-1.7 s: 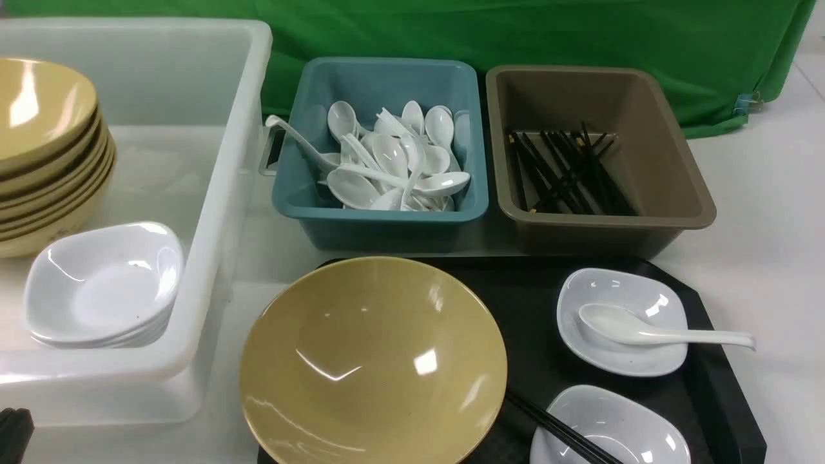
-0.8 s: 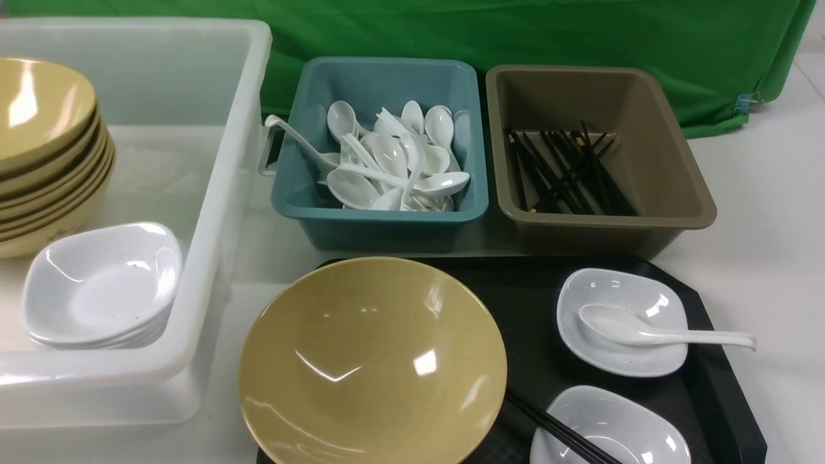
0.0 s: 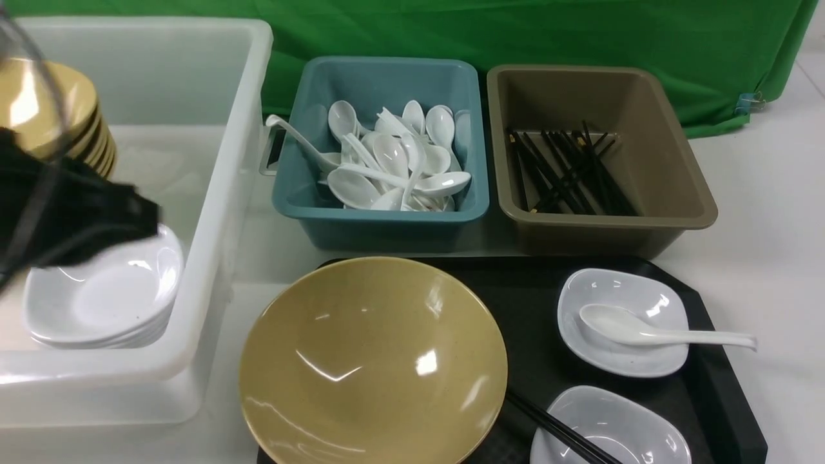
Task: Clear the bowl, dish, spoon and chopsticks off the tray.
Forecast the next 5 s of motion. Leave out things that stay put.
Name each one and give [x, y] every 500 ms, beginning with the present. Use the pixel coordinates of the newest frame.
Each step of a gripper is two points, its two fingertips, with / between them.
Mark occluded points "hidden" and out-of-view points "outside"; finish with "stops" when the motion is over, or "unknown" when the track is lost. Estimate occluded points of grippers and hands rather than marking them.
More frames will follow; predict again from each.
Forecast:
black chopsticks: [576, 440] [576, 440] [576, 440] [576, 440] [576, 440] [582, 430] [617, 277] [656, 103] [595, 113] [568, 167] [565, 171]
robot's left gripper: [130, 207]/[132, 206] [348, 374]/[348, 374] [373, 384]/[373, 384] [404, 391]/[404, 392] [413, 394]/[413, 394] [414, 388]/[415, 389] [456, 236]/[457, 236] [462, 105]/[462, 105] [466, 129]/[467, 130] [491, 168]/[491, 168] [460, 285]/[460, 286]
robot's right gripper: outside [710, 381]/[710, 381] [679, 368]/[679, 368] [590, 437]/[618, 407] outside/[589, 434] outside [597, 336]/[604, 330] [607, 113]/[616, 110] [551, 92]/[559, 90] [576, 148]/[603, 139] [639, 274]/[657, 257]

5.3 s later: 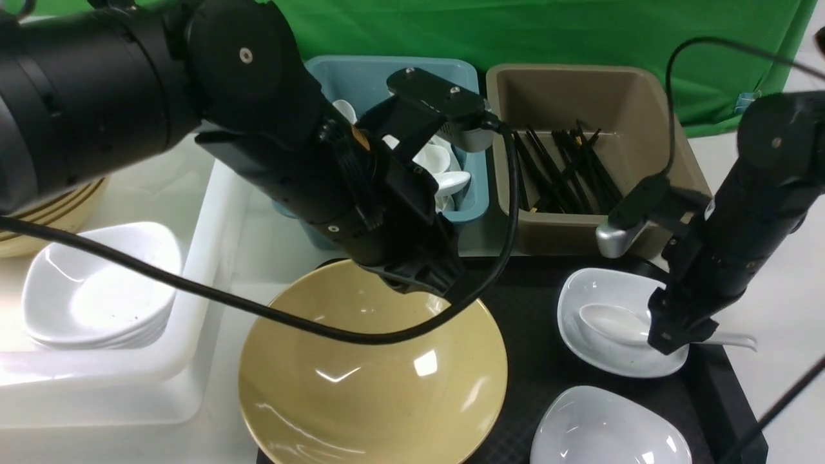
large yellow bowl: [374, 365] [374, 365] [374, 365] [374, 365] [374, 365] [379, 366] [401, 348] [328, 212] [24, 13] [7, 62] [15, 88]
white soup spoon: [655, 330] [659, 335] [608, 173] [432, 96] [410, 164] [410, 166] [410, 166] hidden [410, 166] stops
robot's left gripper: [460, 284]/[460, 284] [462, 268]/[462, 268] [386, 150]/[387, 150] [346, 116]/[347, 116] [327, 233]/[351, 242] [322, 270]/[364, 293] [343, 325]/[351, 328] [294, 149]/[297, 149] outside outside outside
robot's right gripper: [634, 333]/[655, 305] [628, 342]/[637, 327] [563, 186]/[577, 172] [380, 88]/[399, 82] [450, 58]/[459, 55] [597, 198]/[598, 197] [640, 165]/[641, 163] [601, 129]/[603, 127] outside outside outside

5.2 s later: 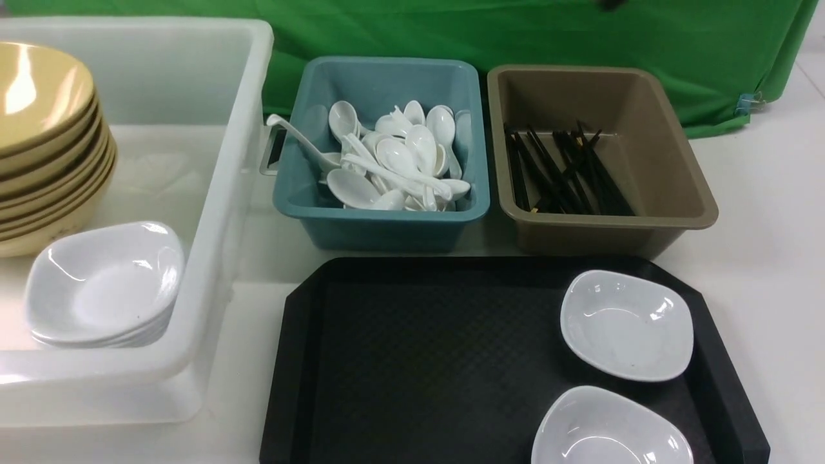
small white dish: [611, 443] [611, 443] [611, 443] [594, 428] [402, 197] [242, 201] [101, 277] stops
small white dish: [627, 325] [627, 325] [627, 325] [627, 325] [627, 325] [627, 325] [627, 325] [627, 325] [595, 299] [563, 274] [531, 249]
robot's left gripper: outside [256, 123]/[256, 123] [303, 386]/[303, 387] [365, 351]/[365, 351] [122, 127]/[123, 127] outside outside [40, 151]/[41, 151] [396, 240]/[397, 241] [433, 261]/[433, 261] [316, 168]/[317, 169]
robot's right gripper: outside [602, 333]/[622, 314] outside/[547, 454] outside [370, 227]/[374, 224] [3, 179]/[8, 175] outside/[32, 242] [228, 73]/[233, 69] [544, 301]/[572, 276] [531, 370]/[563, 340] [479, 250]/[482, 247]

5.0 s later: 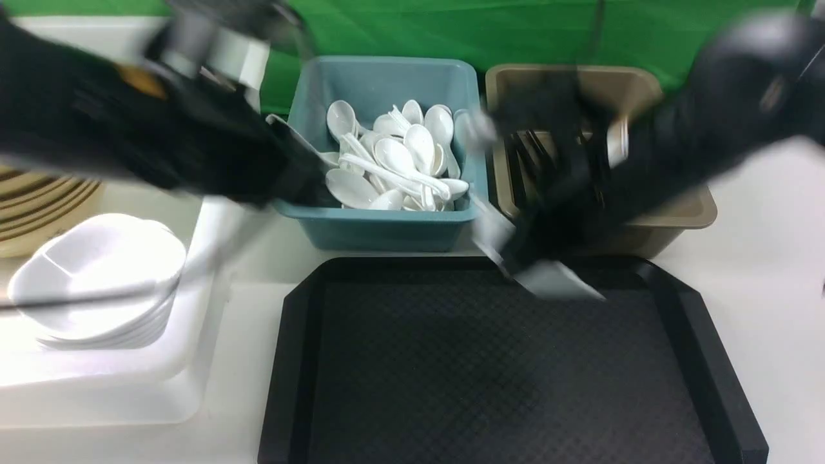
small white dish: [531, 249] [286, 247] [91, 247] [94, 256] [97, 266] stops
robot's left gripper: [316, 168]/[317, 169] outside outside outside [128, 100]/[130, 101] [59, 326]/[61, 327] [73, 335]/[74, 335] [66, 339]/[68, 340] [5, 418]/[7, 419] [12, 428]/[14, 428] [12, 429]/[14, 429]
robot's right gripper: [479, 250]/[482, 247] [31, 145]/[36, 141] [4, 275]/[28, 250] [100, 156]/[133, 122] outside outside outside outside outside outside outside

